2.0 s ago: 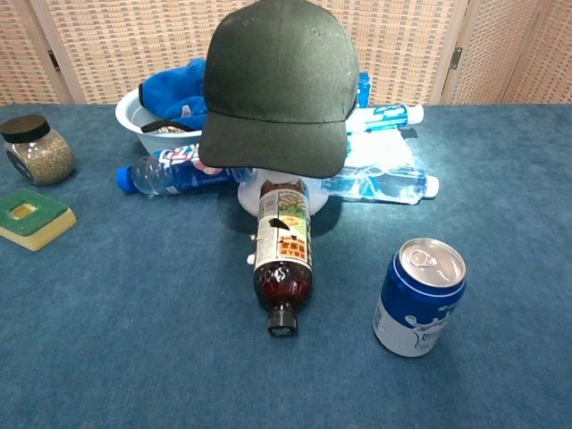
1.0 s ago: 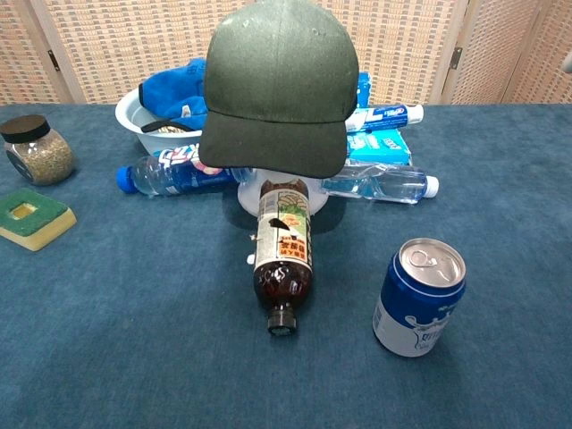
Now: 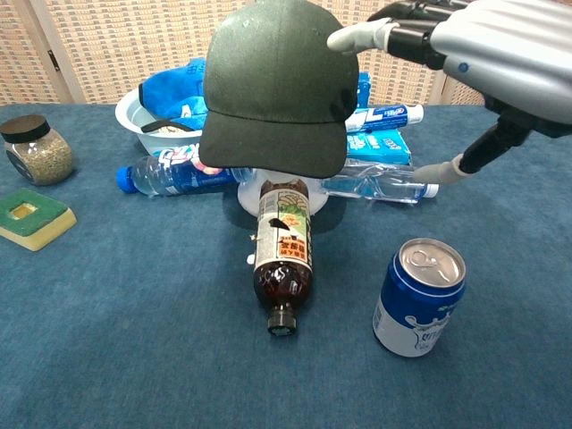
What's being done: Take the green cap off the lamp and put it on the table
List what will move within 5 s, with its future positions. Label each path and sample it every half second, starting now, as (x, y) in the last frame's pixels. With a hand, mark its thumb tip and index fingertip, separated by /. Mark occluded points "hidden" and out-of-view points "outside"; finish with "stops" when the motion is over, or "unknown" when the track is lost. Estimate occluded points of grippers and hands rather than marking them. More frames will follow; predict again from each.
dark green baseball cap: (279, 91) (279, 91) (280, 90) (282, 89) (281, 78) (278, 57) (277, 47) (276, 38) (265, 22) (282, 0) (350, 2)
silver five-fingered robot hand: (411, 177)/(328, 42) (359, 192)/(273, 70) (324, 192)/(239, 72) (297, 183)/(214, 57) (280, 155)/(207, 39) (274, 105)/(234, 42) (273, 79)/(257, 51) (263, 3)/(259, 0) (268, 0)/(264, 0) (299, 0)/(293, 0) (384, 0)/(377, 0)

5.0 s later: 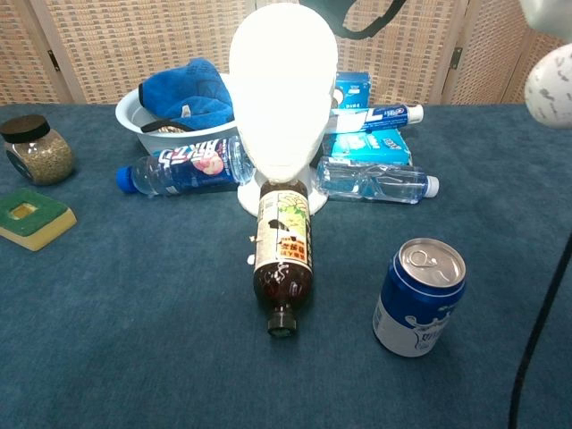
dark green baseball cap: (350, 2) (446, 23) (472, 58) (470, 97) (469, 116) (479, 126) (493, 141) (494, 157) (490, 167) (490, 176) (506, 179)
silver five-fingered robot hand: (384, 0)/(377, 0) (463, 0)/(456, 0) (498, 7)/(490, 0) (499, 62)/(492, 50) (497, 121)/(487, 96) (508, 164)/(478, 57) (516, 205)/(473, 95) (514, 235)/(459, 134) (490, 249)/(429, 152) (482, 259)/(415, 161) (531, 265)/(458, 157)

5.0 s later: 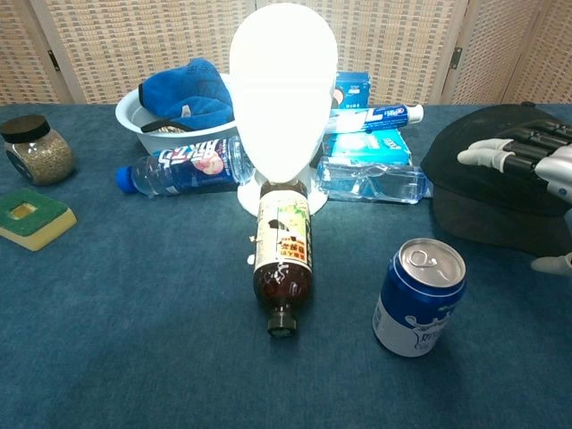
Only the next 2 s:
dark green baseball cap: (506, 179) (503, 197) stops
silver five-fingered robot hand: (531, 265)/(458, 157) (544, 269)/(469, 162) outside outside outside

